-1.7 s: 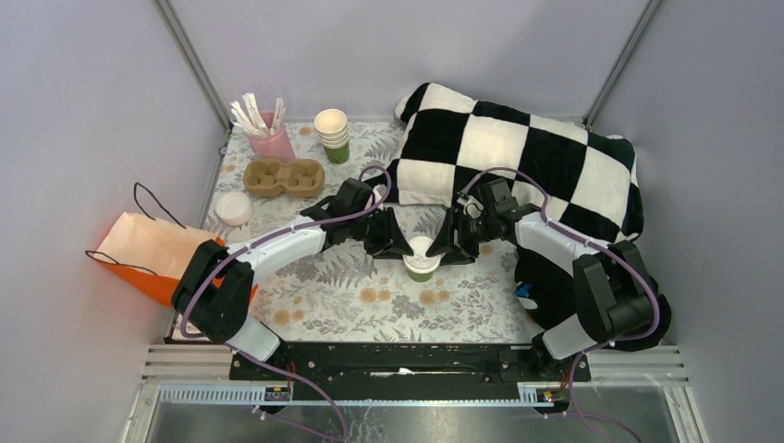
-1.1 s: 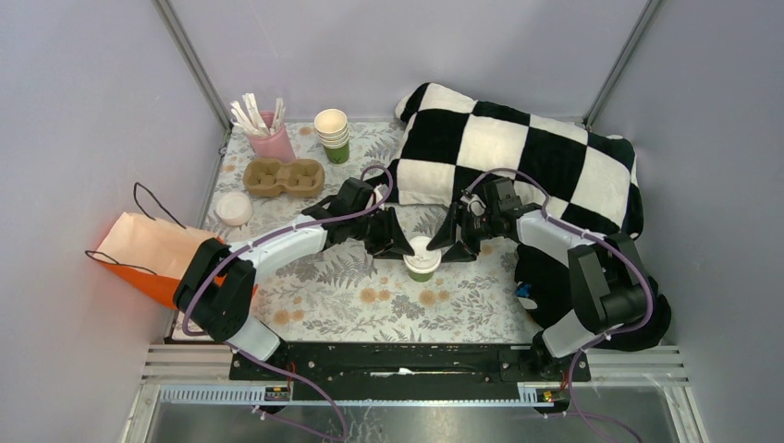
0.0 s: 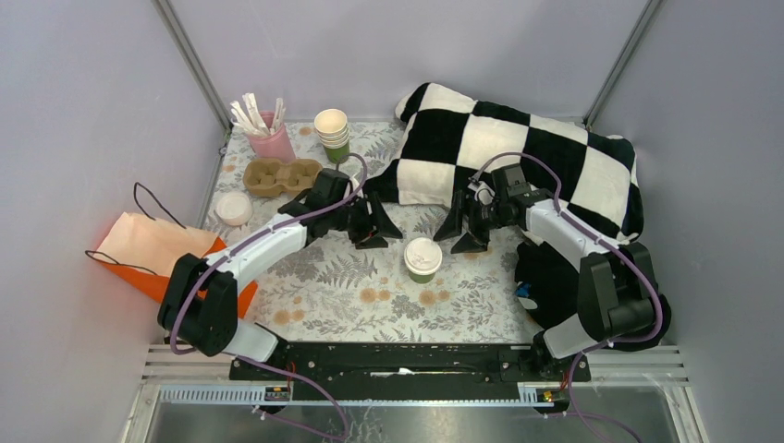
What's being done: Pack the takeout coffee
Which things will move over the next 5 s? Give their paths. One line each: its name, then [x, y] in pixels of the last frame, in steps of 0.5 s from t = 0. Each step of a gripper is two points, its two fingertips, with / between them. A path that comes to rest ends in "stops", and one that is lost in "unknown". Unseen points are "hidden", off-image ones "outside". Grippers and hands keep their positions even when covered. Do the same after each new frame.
robot's left gripper: [389, 244]/[402, 236] [394, 252]/[402, 247] [397, 258]/[405, 253] [400, 258]/[408, 254] [399, 258]/[406, 255] [400, 257]/[406, 255] [393, 252]/[404, 249] [385, 247]/[403, 243] [364, 217]/[390, 210] [362, 229]/[389, 222] [363, 229]/[389, 222]
robot's right gripper: [434, 239]/[451, 250] [445, 247]/[455, 255] [441, 253]/[450, 260] [441, 255]/[450, 262] [442, 256]/[451, 263] [442, 255]/[452, 262] [442, 241]/[458, 248] [449, 235]/[478, 241] [426, 255]/[455, 238] [421, 257]/[449, 238] [419, 261]/[446, 241]

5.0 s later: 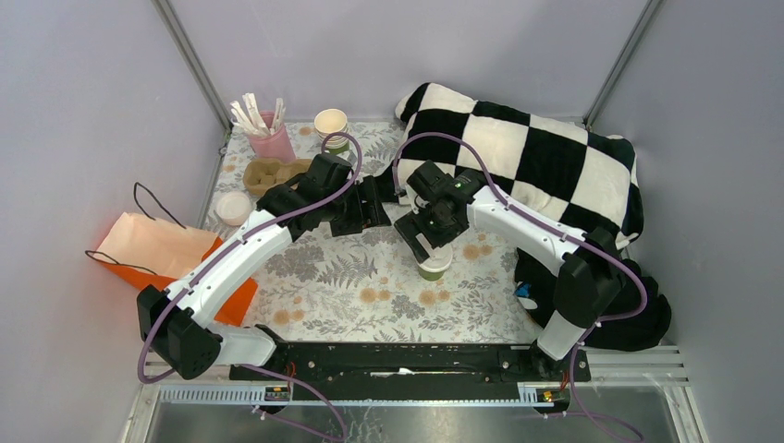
green coffee cup with white lid: [432, 257] [433, 257] [453, 250] [477, 241] [482, 244] stops
robot's left gripper: [363, 229]/[389, 222] [363, 230]/[389, 222] [362, 231]/[389, 224] [362, 232]/[389, 225] [363, 229]/[389, 222] [367, 217]/[394, 209] [358, 197]/[387, 189] [311, 176]/[343, 164] [276, 181]/[308, 169] [312, 179]/[328, 176] [311, 177]/[324, 174]
robot's right gripper: [419, 261]/[446, 241] [422, 260]/[447, 241] [425, 258]/[451, 240] [465, 237]/[497, 228] [472, 239]/[507, 230] [472, 235]/[508, 225] [465, 229]/[501, 220] [459, 231]/[493, 220] [455, 234]/[488, 224] [456, 237]/[490, 226] [457, 241]/[490, 230]

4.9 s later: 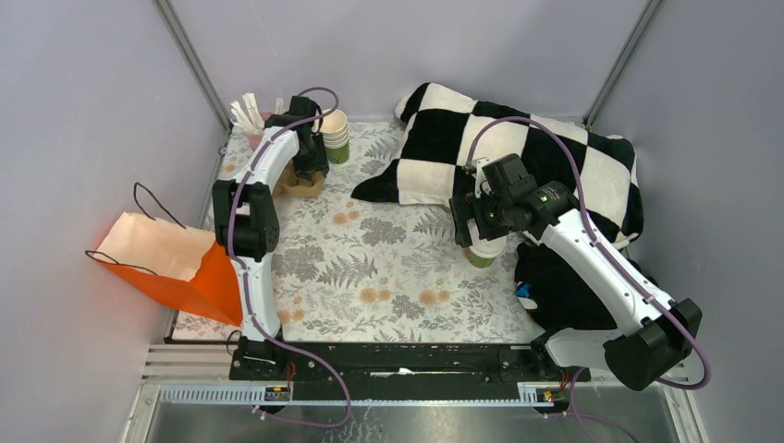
cardboard cup carrier: [284, 177] [284, 177] [284, 177] [284, 177] [282, 176] [286, 177] [296, 179] [303, 179] [306, 181] [326, 171] [355, 178]
cardboard cup carrier: [284, 180] [284, 180] [284, 180] [284, 180] [284, 181] [289, 183] [298, 184] [304, 184] stops
robot's left gripper: [312, 178]/[325, 175] [315, 176]/[325, 174] [317, 173]/[323, 172] [318, 173]/[322, 172] [314, 174]/[318, 173] [317, 167]/[319, 167] [321, 160]/[321, 160] [315, 152]/[315, 152] [317, 130]/[317, 130] [323, 151]/[323, 151] [341, 158]/[341, 158]
robot's right gripper: [457, 240]/[490, 229] [456, 241]/[489, 230] [456, 241]/[489, 230] [456, 241]/[489, 230] [456, 241]/[489, 230] [454, 241]/[487, 230] [453, 240]/[486, 229] [453, 239]/[486, 228] [449, 239]/[482, 229] [401, 229]/[429, 214] [354, 212]/[379, 198]

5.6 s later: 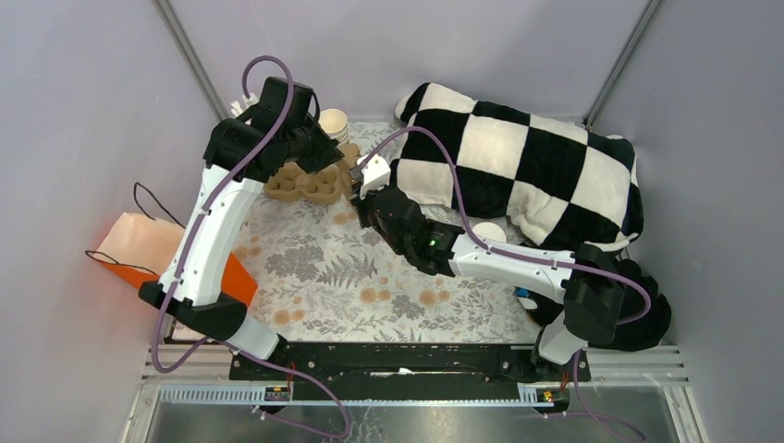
cardboard cup carrier: [352, 175] [374, 190] [399, 207] [407, 211] [413, 205] [421, 202] [446, 195] [474, 188] [501, 181] [478, 154] [448, 124]
orange paper bag: [175, 268] [175, 268] [175, 268] [175, 268] [175, 268] [188, 254] [251, 259] [319, 267] [386, 276] [399, 270] [404, 263]
robot's left gripper: [340, 154]/[340, 154] [291, 177]/[321, 158] [187, 227]/[219, 193] [167, 233]/[193, 198] [163, 220]/[169, 212] [175, 211]/[175, 211] [255, 202]/[255, 202] [344, 221]/[344, 221] [421, 223]/[421, 223] [419, 210]/[448, 233] [370, 163]/[393, 154]
robot's right gripper: [355, 190]/[355, 190] [378, 200]/[378, 200] [410, 221]/[410, 221] [418, 224]/[418, 224] [424, 218]/[424, 218] [431, 214]/[431, 214] [433, 214]/[433, 214] [458, 206]/[458, 206] [502, 200]/[502, 200] [509, 177]/[509, 177] [451, 89]/[451, 89]

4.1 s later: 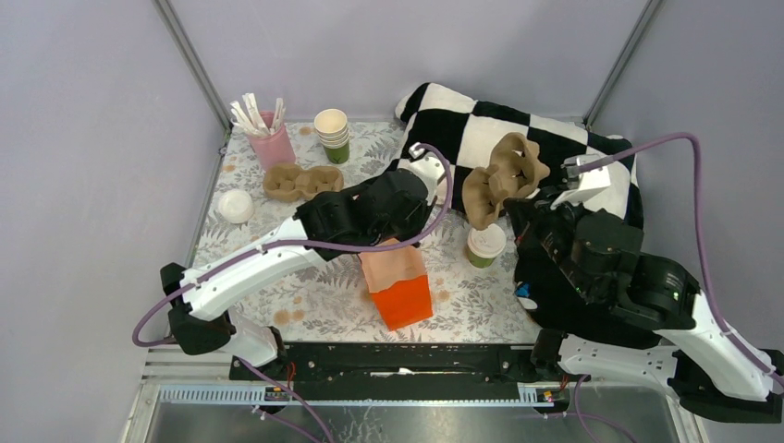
cardboard cup carrier: [505, 180] [474, 150] [444, 121] [413, 91] [407, 113] [390, 133] [381, 142] [391, 137] [407, 127] [410, 164] [412, 205]
orange paper bag: [394, 277] [399, 269] [404, 262] [409, 255] [409, 255] [409, 255] [409, 255] [409, 255] [409, 255] [402, 247] [395, 239]
robot's left gripper: [423, 223]/[423, 223] [421, 206]/[452, 229] [369, 160]/[390, 151] [363, 139]/[363, 127] [360, 131]/[360, 131] [336, 158]/[336, 158] [331, 164]/[331, 164] [333, 163]/[333, 163] [323, 185]/[346, 164] [368, 207]/[377, 203] [376, 181]/[376, 181]
robot's right gripper: [505, 199]/[505, 199] [508, 171]/[508, 171] [447, 89]/[447, 89] [428, 110]/[428, 110] [417, 118]/[440, 114] [438, 109]/[460, 113] [442, 103]/[444, 105] [434, 109]/[435, 111] [455, 105]/[455, 105] [485, 122]/[485, 122] [462, 167]/[462, 167]

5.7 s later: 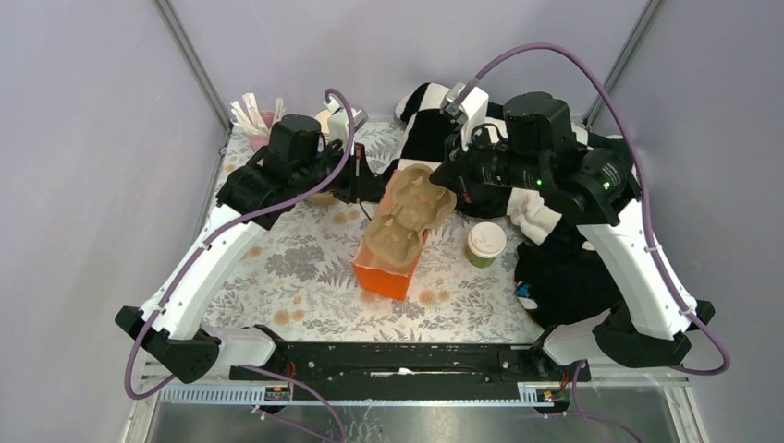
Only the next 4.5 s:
cardboard cup carrier: [409, 218] [425, 217] [413, 235] [411, 232] [408, 230] [403, 238] [397, 245] [395, 245] [396, 238] [393, 235]
orange paper bag: [396, 233] [402, 230] [407, 233] [402, 232] [396, 232] [389, 238] [383, 245] [386, 248] [396, 250] [397, 252]
robot's left gripper: [385, 189]/[385, 189] [389, 187]/[389, 187] [396, 187]/[396, 187] [398, 191]/[398, 191] [389, 195]/[389, 195] [364, 191]/[365, 191] [380, 176]/[380, 176] [414, 195]/[414, 195] [397, 178]/[401, 179] [379, 179]/[390, 181]
robot's right gripper: [431, 176]/[431, 176] [442, 185]/[442, 185] [425, 203]/[425, 203] [421, 206]/[421, 206] [414, 198]/[414, 198] [397, 192]/[397, 192] [387, 216]/[387, 216] [421, 219]/[421, 219] [421, 206]/[421, 206] [407, 202]/[407, 202]

